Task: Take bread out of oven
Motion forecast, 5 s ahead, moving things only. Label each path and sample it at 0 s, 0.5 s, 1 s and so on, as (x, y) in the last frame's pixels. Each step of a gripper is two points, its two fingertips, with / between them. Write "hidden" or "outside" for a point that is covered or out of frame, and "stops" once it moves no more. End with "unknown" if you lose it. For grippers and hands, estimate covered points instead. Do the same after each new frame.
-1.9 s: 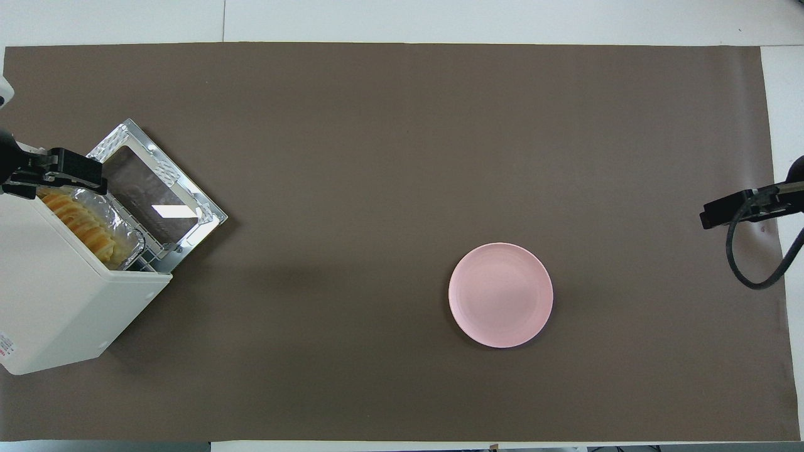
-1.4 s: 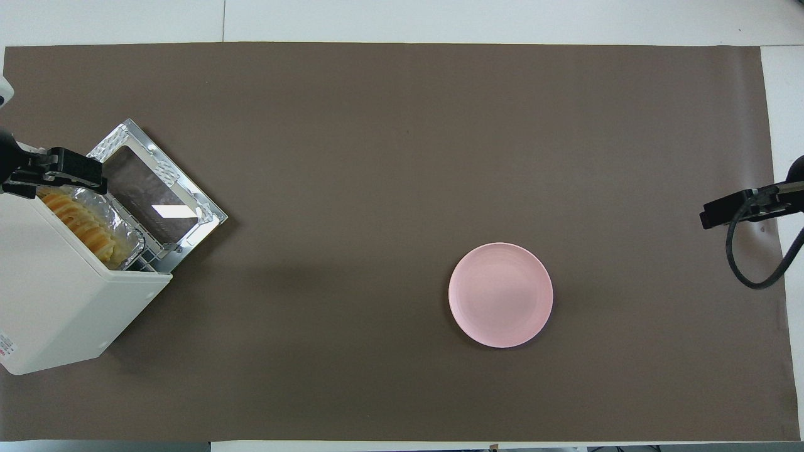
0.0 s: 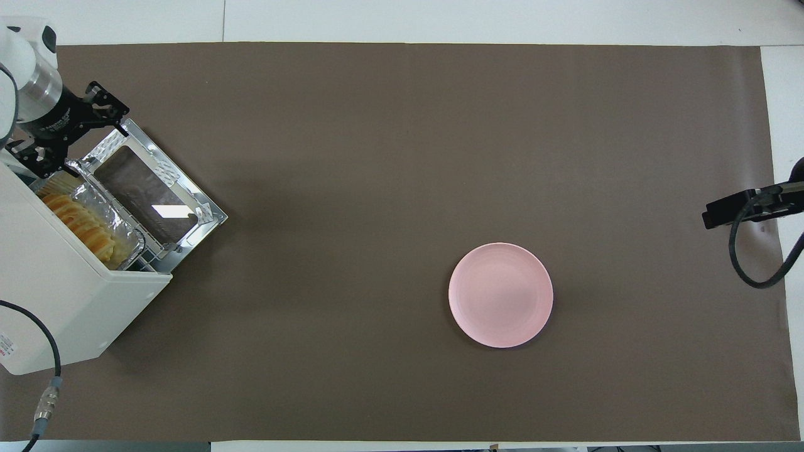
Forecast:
foil tray: (89, 221) (89, 221) (89, 221) (92, 220) (111, 208) (216, 201) (316, 197) (343, 221) stops
golden ridged bread loaf: (80, 225) (80, 225) (80, 225) (85, 224) (103, 202) (211, 194) (312, 189) (338, 210) stops
robot's left gripper: (119, 133)/(73, 170) (140, 167)/(98, 202) (144, 185)/(105, 219) (137, 209)/(127, 218) (143, 186)/(142, 186) (279, 171)/(278, 171) (349, 218)/(348, 218) (372, 236)/(369, 236) (348, 192)/(307, 198) (160, 176)/(98, 195) (119, 197)/(57, 219)
robot's right gripper: (777, 209)/(710, 220) (778, 209)/(711, 220) (778, 209)/(711, 220) (779, 209)/(711, 220) (779, 209)/(711, 220) (779, 209)/(711, 220) (779, 209)/(712, 220) (778, 209)/(710, 220) (758, 211)/(691, 220) (604, 202)/(542, 199) (471, 206)/(419, 196)

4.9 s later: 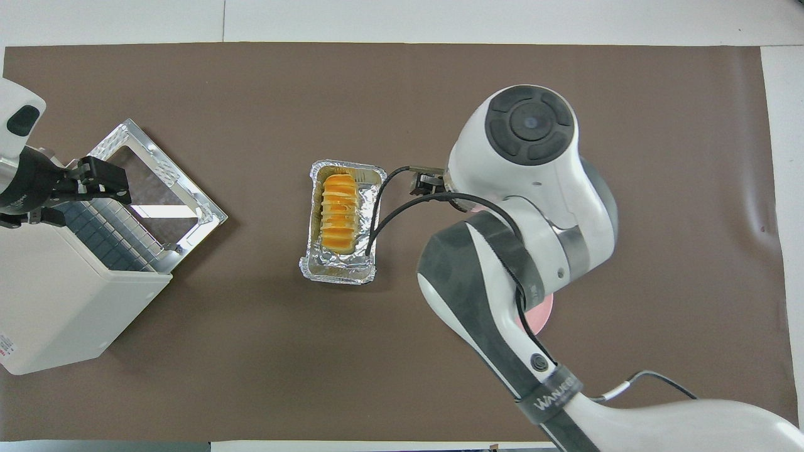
foil tray: (343, 222) (343, 222) (343, 222) (343, 222) (354, 211) (435, 166) (498, 157) (511, 158) stops
golden ridged bread loaf: (338, 213) (338, 213) (338, 213) (338, 213) (351, 201) (429, 159) (488, 150) (499, 152) stops
robot's left gripper: (122, 196)/(60, 218) (115, 189)/(53, 210) (97, 203)/(32, 216) (89, 200)/(22, 210) stops
robot's right gripper: (483, 205)/(429, 195) (411, 211)/(367, 199) (396, 215)/(361, 207) (381, 210)/(378, 209) (389, 201)/(388, 200) (477, 149)/(476, 149) (535, 138)/(534, 138) (542, 147)/(537, 147) (567, 152)/(525, 153) (550, 158)/(505, 158) (533, 160)/(489, 160)

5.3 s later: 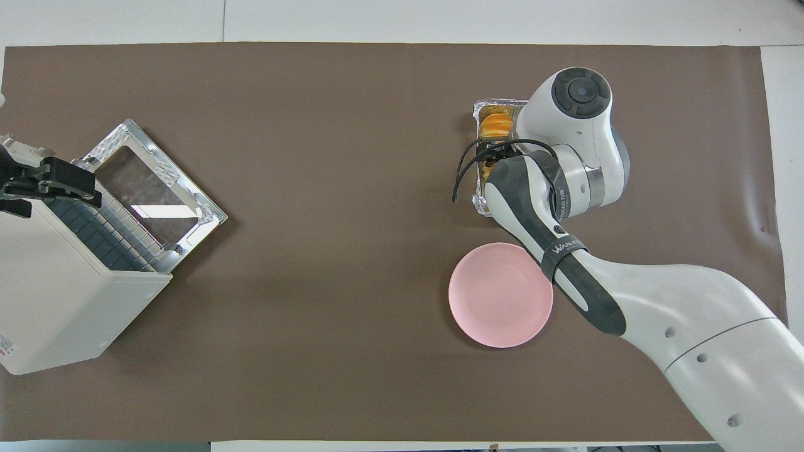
golden ridged bread loaf: (499, 152) (504, 150) (511, 147) (516, 149) (519, 180) (499, 254) (497, 278) stops
robot's right gripper: (530, 161)/(489, 160) (515, 160)/(503, 159) (519, 155)/(514, 155) (526, 155)/(521, 155) (530, 193)/(525, 192) (507, 266)/(502, 265) (502, 292)/(497, 291) (514, 294)/(487, 290) (549, 256)/(497, 250) (685, 220)/(623, 231) (735, 211)/(670, 221)

